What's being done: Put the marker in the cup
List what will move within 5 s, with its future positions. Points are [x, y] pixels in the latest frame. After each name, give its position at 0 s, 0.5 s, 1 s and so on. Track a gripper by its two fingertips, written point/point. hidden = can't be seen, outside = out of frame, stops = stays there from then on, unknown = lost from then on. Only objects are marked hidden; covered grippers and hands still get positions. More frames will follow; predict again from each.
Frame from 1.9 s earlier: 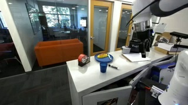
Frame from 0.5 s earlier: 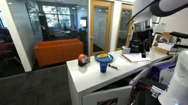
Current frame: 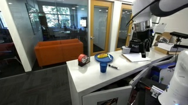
gripper: [147, 51]/[144, 57] [147, 51]/[144, 57] [140, 53]/[137, 59] [126, 60]/[122, 65] [121, 62]/[116, 66] [118, 60]/[113, 63] [117, 60]/[112, 63] [117, 60]/[112, 63] [117, 60]/[112, 63] [117, 62]/[113, 65] [117, 63]/[113, 67]

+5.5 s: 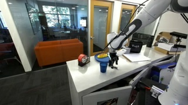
black and white marker: [114, 67] [114, 67] [114, 67] [113, 67] [113, 64] [112, 61] [112, 58] [111, 57] stops
gripper: [116, 64]/[113, 68] [116, 65]/[113, 69] [115, 67]/[113, 69] [115, 68]/[114, 68] [113, 62]/[112, 63] [111, 57]/[111, 57] stops

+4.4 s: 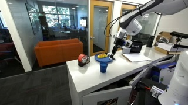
black and white marker: [111, 57] [111, 57] [108, 56] [107, 56] [105, 57] [104, 57] [103, 57] [102, 59] [101, 60] [102, 63] [102, 65]
gripper: [112, 58]/[111, 58] [112, 58]/[111, 58] [109, 58]/[109, 58] [107, 57]/[107, 57] [106, 60]/[106, 60] [104, 59]/[104, 59] [104, 58]/[104, 58] [103, 60]/[102, 60] [102, 61]/[101, 61] [102, 62]/[101, 63] [104, 61]/[101, 62]

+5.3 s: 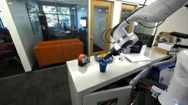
black and white marker: [102, 65] [103, 65] [105, 65] [106, 65] [106, 64] stops
blue plastic cup: [103, 67] [104, 66] [105, 66] [105, 65] [104, 64] [103, 63] [104, 63] [104, 64] [105, 64] [104, 64] [104, 64]
gripper: [106, 59]/[103, 61] [109, 59]/[106, 63] [116, 62]/[114, 66] [121, 59]/[120, 64] [118, 52]/[117, 57] [116, 49]/[115, 54] [118, 48]/[116, 52] [120, 52]/[117, 56] [118, 53]/[115, 56] [115, 56]/[112, 59] [112, 60]/[109, 61]

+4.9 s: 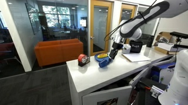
gripper: [113, 59]/[110, 61] [108, 59]/[104, 60] [105, 59]/[101, 60] [105, 57]/[101, 59] [108, 56]/[104, 58] [110, 57]/[106, 59] [111, 59]/[106, 61] [109, 63]/[106, 63] [110, 62]/[107, 62] [109, 62]/[106, 62] [109, 60]/[106, 60]

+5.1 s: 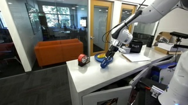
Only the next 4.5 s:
black and white marker: [106, 64] [107, 64] [108, 64] [107, 63] [109, 62] [112, 59] [117, 55] [121, 55] [123, 56] [124, 56]
blue plastic cup: [105, 64] [106, 64] [107, 64] [106, 64] [108, 63] [111, 60] [117, 57] [121, 56] [123, 57] [124, 57]
gripper: [109, 60]/[106, 60] [109, 61]/[106, 61] [108, 63]/[105, 64] [107, 64]/[105, 65] [106, 65]/[106, 65] [108, 62]/[108, 62] [116, 58]/[115, 59] [121, 59]/[120, 59] [123, 59]/[122, 59] [122, 60]/[121, 61]

